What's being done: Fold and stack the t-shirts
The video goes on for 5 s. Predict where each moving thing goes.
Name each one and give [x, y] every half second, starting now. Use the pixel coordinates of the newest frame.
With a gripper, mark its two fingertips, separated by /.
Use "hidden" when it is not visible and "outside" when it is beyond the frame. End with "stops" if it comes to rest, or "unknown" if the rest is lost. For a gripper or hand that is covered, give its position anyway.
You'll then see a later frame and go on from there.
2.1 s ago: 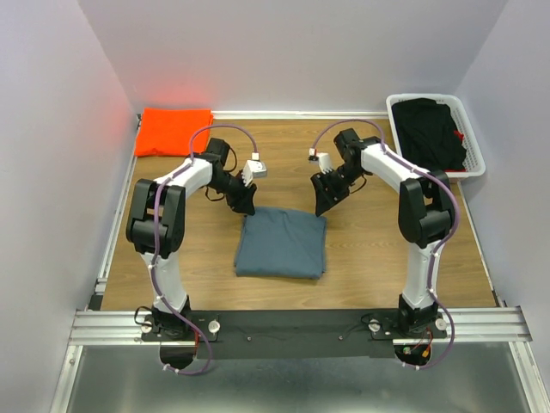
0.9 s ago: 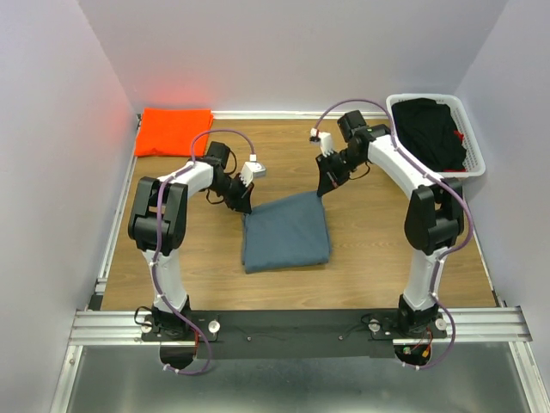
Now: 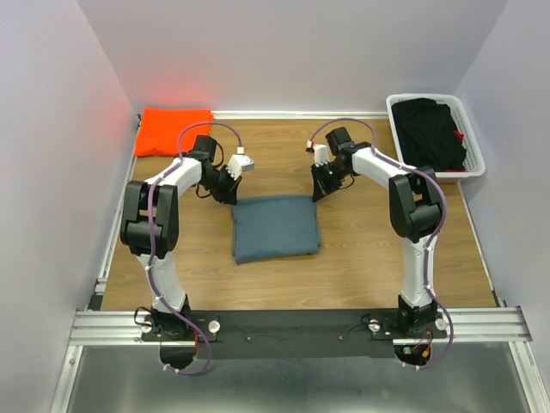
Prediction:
folded blue-grey t-shirt: [276, 227] [270, 219] [268, 216] [267, 215] [268, 215] [269, 215] [270, 214] [270, 215] [269, 213] stops
robot's left gripper: [235, 202]/[235, 202] [230, 198]/[230, 198] [222, 166]/[230, 175] [247, 221]/[253, 230] [247, 224]/[253, 232] [248, 221]/[249, 222] [249, 217]/[251, 223] [244, 238]/[246, 241] [240, 232]/[243, 236] [246, 239]/[248, 242] [246, 230]/[248, 231]
robot's right gripper: [315, 200]/[315, 200] [312, 196]/[312, 196] [317, 178]/[328, 175] [308, 240]/[314, 236] [300, 244]/[304, 239] [308, 239]/[308, 239] [303, 222]/[306, 217] [292, 237]/[303, 231] [295, 226]/[305, 218] [286, 242]/[292, 240] [304, 223]/[311, 223]

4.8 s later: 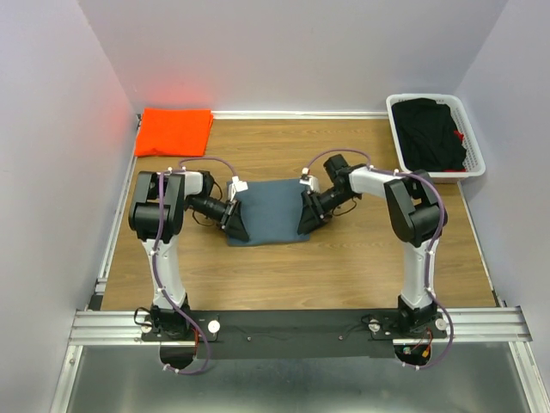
folded blue-grey t-shirt: [269, 212] [270, 207] [270, 207] [270, 205] [270, 205] [271, 203] [276, 196] [277, 194] [277, 194] [277, 194] [280, 191]
robot's left gripper: [247, 239]/[248, 239] [252, 217]/[253, 220] [257, 242]/[258, 242] [255, 230]/[256, 231] [249, 184]/[254, 188] [237, 183]/[245, 180] [211, 147]/[227, 154] [150, 128]/[173, 135] [152, 165]/[176, 170] [165, 182]/[187, 184] [192, 192]/[208, 188]
robot's right gripper: [298, 232]/[304, 233] [293, 204]/[299, 204] [278, 227]/[286, 232] [291, 212]/[298, 219] [279, 167]/[288, 167] [280, 177]/[290, 180] [293, 163]/[306, 164] [246, 194]/[259, 174] [240, 236]/[247, 220] [243, 224]/[243, 224] [244, 212]/[244, 212]

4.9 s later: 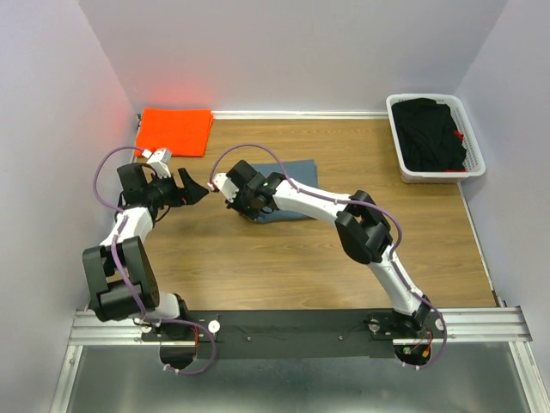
folded blue-grey t-shirt: [281, 191] [279, 191] [276, 192] [275, 192] [263, 180] [242, 144] [219, 126] [210, 121] [205, 115] [199, 111] [190, 111]
robot's left gripper: [189, 191]/[207, 189] [214, 197]/[226, 189] [236, 194]/[246, 184] [245, 188]/[250, 182] [244, 166]/[244, 166] [228, 123]/[228, 123] [204, 102]/[204, 102] [200, 102]/[200, 102] [197, 94]/[197, 94] [195, 93]/[195, 93] [180, 93]/[180, 93]
robot's right gripper: [245, 216]/[245, 216] [239, 206]/[239, 206] [234, 197]/[234, 197] [233, 199]/[233, 199] [237, 201]/[250, 185] [280, 174]/[299, 160] [284, 184]/[304, 169] stops

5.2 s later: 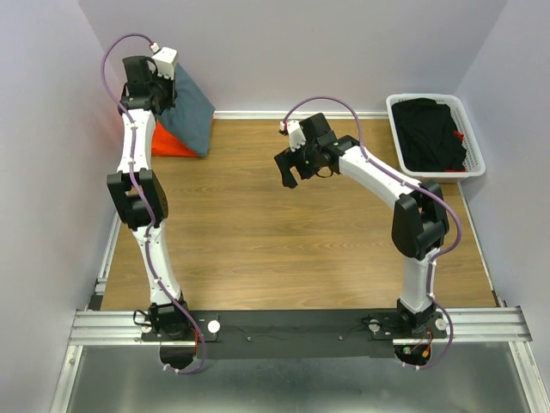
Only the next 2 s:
folded blue-grey t-shirt: [185, 112] [182, 123] [173, 131] stops
robot's left gripper: [173, 94]/[173, 94] [167, 104]/[167, 104] [134, 93]/[159, 101] [114, 65]/[146, 77] [206, 138]/[231, 153]
robot's right gripper: [284, 184]/[303, 170] [284, 186]/[303, 173] [284, 187]/[303, 173] [310, 169]/[332, 158] [359, 178]/[384, 172]

